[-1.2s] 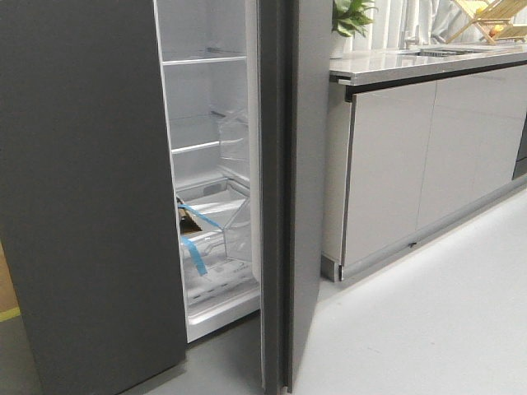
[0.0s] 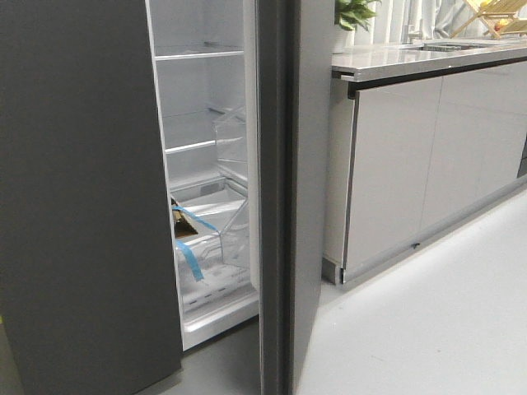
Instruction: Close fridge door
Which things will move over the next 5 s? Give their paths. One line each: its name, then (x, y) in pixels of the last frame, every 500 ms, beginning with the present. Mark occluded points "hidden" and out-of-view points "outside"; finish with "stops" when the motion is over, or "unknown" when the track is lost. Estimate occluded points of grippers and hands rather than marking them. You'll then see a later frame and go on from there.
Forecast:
dark gray fridge door: (287, 188) (288, 190) (288, 192) (288, 195) (294, 196) (303, 197) (311, 197) stops

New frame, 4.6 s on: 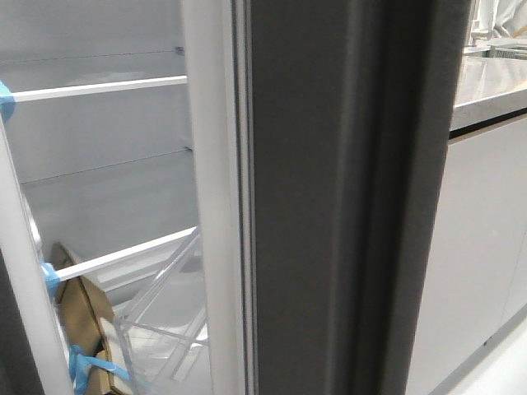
dark gray fridge door: (311, 197) (311, 197) (311, 197) (274, 195) (236, 192) (204, 190) (195, 191) (193, 191) stops

